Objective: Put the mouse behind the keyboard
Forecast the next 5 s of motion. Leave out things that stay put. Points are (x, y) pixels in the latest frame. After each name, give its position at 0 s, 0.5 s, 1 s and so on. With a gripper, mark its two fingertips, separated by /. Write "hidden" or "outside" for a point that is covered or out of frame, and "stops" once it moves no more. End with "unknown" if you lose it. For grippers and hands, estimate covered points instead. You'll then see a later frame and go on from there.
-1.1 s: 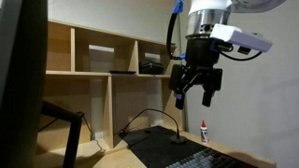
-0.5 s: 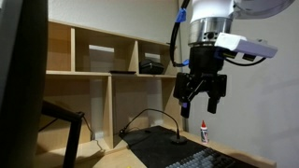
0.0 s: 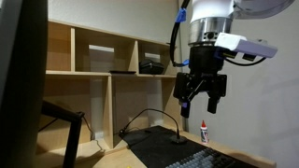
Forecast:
gripper: (210, 112)/(186, 116) (193, 126)/(172, 131) (184, 139)/(163, 145) (176, 154)/(154, 161) outside outside outside outside outside outside outside

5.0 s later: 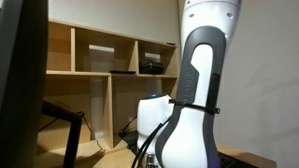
black and red wired mouse: hidden hidden hidden (161, 160) (164, 135) (161, 130) (159, 127) (163, 138) (168, 149) (175, 156) (176, 156)
gripper: outside outside outside (163, 164)/(147, 166) (171, 136)/(158, 134) (166, 133)/(154, 128) (165, 131)/(154, 125) (170, 145)/(160, 138) (174, 153)/(165, 145) (183, 159)/(174, 152) (184, 157)/(173, 148)

